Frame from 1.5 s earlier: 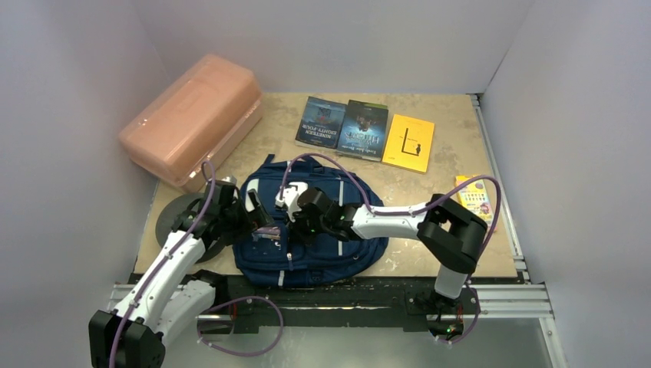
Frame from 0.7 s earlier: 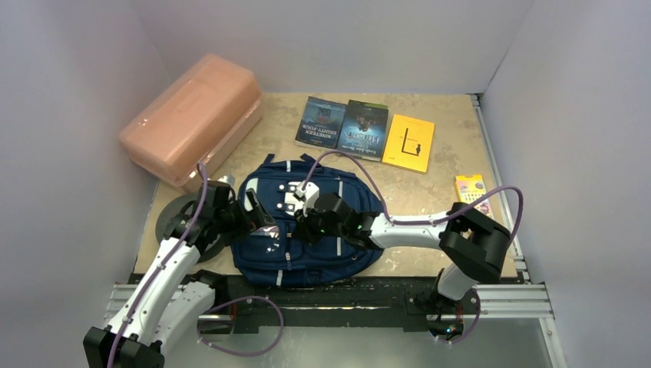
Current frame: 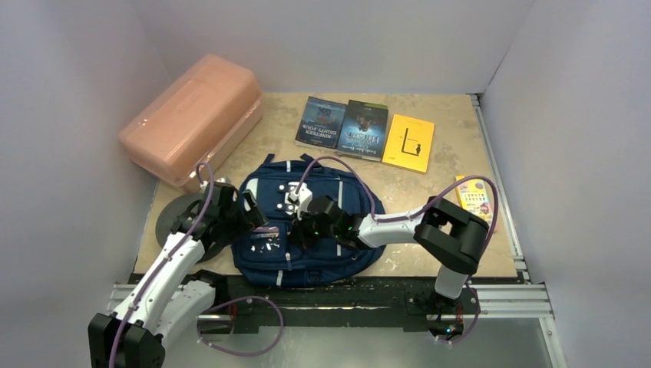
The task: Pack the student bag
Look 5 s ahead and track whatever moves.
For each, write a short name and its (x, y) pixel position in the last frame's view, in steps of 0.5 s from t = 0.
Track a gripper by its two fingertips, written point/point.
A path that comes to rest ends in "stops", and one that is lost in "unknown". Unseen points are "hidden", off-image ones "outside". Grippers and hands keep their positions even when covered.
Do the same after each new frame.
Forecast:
robot's left gripper: (242, 236)/(268, 222) (243, 237)/(268, 222) (243, 237)/(268, 221) (244, 238)/(269, 222) (244, 238)/(269, 222) (244, 238)/(269, 222) (245, 239)/(270, 223) (246, 240)/(270, 224) (245, 240)/(269, 224) (243, 233)/(268, 219) (255, 222)/(280, 216)
robot's right gripper: (288, 239)/(289, 239) (287, 251)/(288, 249) (298, 233)/(298, 233) (282, 246)/(282, 246) (290, 241)/(294, 238) (291, 246)/(295, 238) (285, 246)/(286, 245) (279, 251)/(279, 251) (282, 249)/(289, 244) (299, 236)/(307, 228) (414, 176)/(440, 191)

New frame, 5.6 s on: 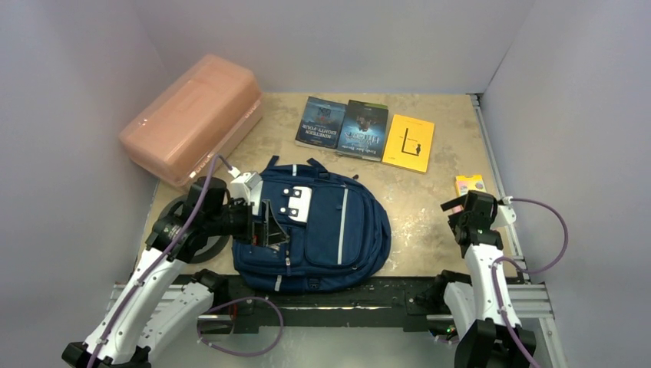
pink eraser: (455, 209) (455, 209) hidden (452, 201) (450, 199) (444, 194) (370, 171) (323, 223) (298, 251) (292, 245) (292, 245)
robot's left gripper: (266, 233)/(288, 238) (265, 233)/(288, 238) (263, 231)/(287, 236) (261, 230)/(286, 234) (261, 230)/(285, 234) (259, 231)/(284, 234) (254, 232)/(282, 230) (238, 231)/(268, 220) (239, 232)/(268, 220) (243, 233)/(272, 222) (237, 234)/(266, 222)
robot's right gripper: (448, 207)/(461, 234) (449, 208)/(462, 234) (423, 190)/(441, 208) (439, 178)/(460, 193) (443, 192)/(457, 201) (445, 195)/(446, 195) (372, 175)/(374, 174) (316, 243)/(317, 240) (299, 255)/(300, 252) (283, 244)/(289, 237) (296, 244)/(303, 236)

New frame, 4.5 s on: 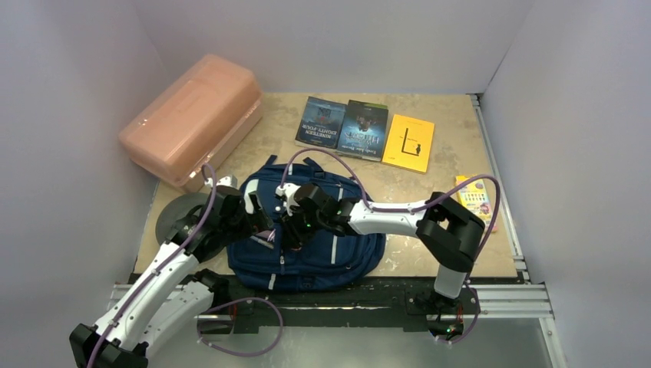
pink eraser: (292, 245) (292, 245) (287, 244) (276, 242) (270, 240) stops
robot's left gripper: (243, 234)/(272, 222) (238, 234)/(267, 223) (244, 236)/(269, 223) (246, 236)/(270, 223) (247, 237)/(270, 224) (245, 234)/(270, 220) (255, 238)/(277, 225) (253, 244)/(275, 229) (255, 248)/(275, 232) stops
robot's right gripper: (283, 244)/(289, 238) (295, 244)/(303, 235) (285, 240)/(285, 240) (290, 241)/(292, 239) (275, 246)/(275, 246) (290, 251)/(299, 243) (283, 277)/(296, 273) (279, 269)/(291, 268) (288, 263)/(289, 263) (283, 245)/(283, 245) (290, 262)/(297, 253)

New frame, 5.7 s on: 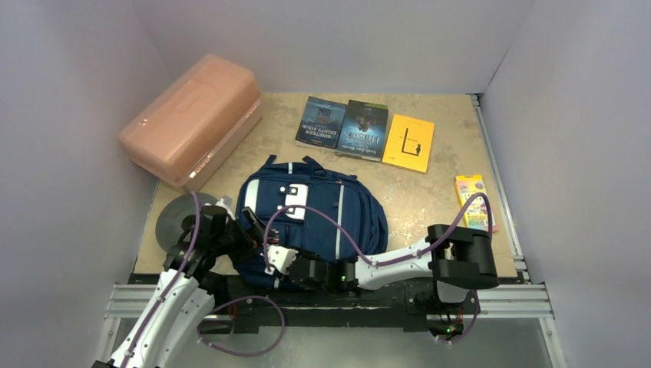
robot's right gripper: (290, 264)/(294, 252) (289, 260)/(291, 255) (288, 264)/(288, 264) (286, 273)/(287, 273) (285, 282)/(288, 281) (270, 298)/(281, 279) (288, 282)/(291, 259) (284, 283)/(283, 262) (282, 281)/(280, 265) (280, 275)/(279, 271) (280, 270)/(280, 267)

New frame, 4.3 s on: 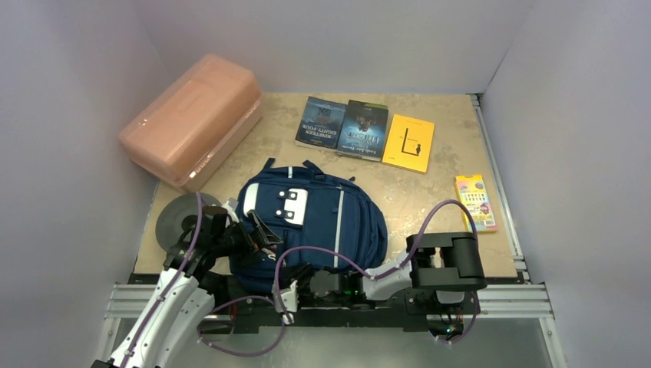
robot's left gripper: (261, 257)/(281, 241) (261, 257)/(281, 241) (261, 257)/(281, 241) (258, 256)/(278, 240) (257, 252)/(264, 244) (259, 259)/(263, 254) (258, 259)/(262, 253) (249, 254)/(268, 237) (272, 245)/(293, 235) (290, 243)/(312, 238) (296, 235)/(318, 231)
robot's right gripper: (281, 277)/(280, 269) (279, 272)/(279, 270) (281, 269)/(281, 265) (280, 259)/(280, 259) (282, 254)/(282, 254) (282, 248)/(282, 248) (284, 218)/(284, 218) (290, 206)/(308, 193) (328, 208)/(352, 205) (345, 224)/(358, 225) (339, 221)/(340, 221)

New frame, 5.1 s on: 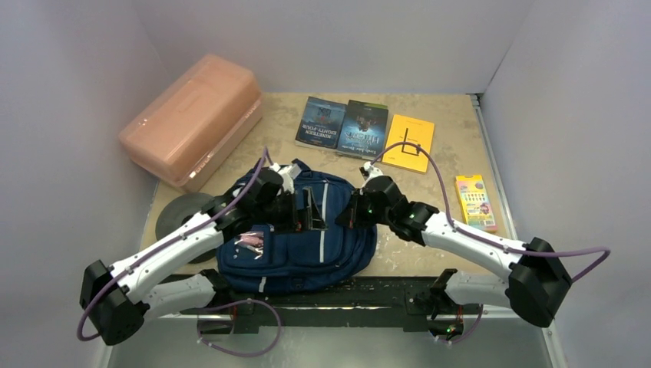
navy blue backpack: (297, 230) (295, 230) (295, 230) (296, 229) (300, 229) (302, 229) (304, 229) (307, 230) (309, 230) (312, 231) (317, 232)
pink eraser: (251, 240) (250, 241) (250, 241) (252, 240) (255, 238) (257, 236) (259, 235) (264, 233) (265, 232) (268, 232) (274, 233)
pink and white pen: (249, 237) (248, 237) (248, 237) (250, 236) (254, 234) (256, 232) (258, 230) (263, 229) (264, 228) (267, 228) (273, 229)
robot's left gripper: (304, 230)/(327, 227) (305, 209)/(331, 203) (292, 231)/(313, 225) (298, 241)/(317, 237) (300, 241)/(317, 235) (304, 241)/(321, 232) (311, 210)/(329, 203) (316, 204)/(329, 194) (314, 202)/(331, 192) (307, 207)/(331, 202) (308, 217)/(325, 214)
robot's right gripper: (337, 220)/(337, 220) (339, 214)/(346, 213) (325, 176)/(341, 173) (316, 175)/(327, 172) (328, 178)/(328, 178) (347, 175)/(347, 175) (347, 174)/(347, 174) (362, 183)/(362, 183) (365, 185)/(365, 185) (371, 184)/(371, 184) (343, 170)/(359, 166)

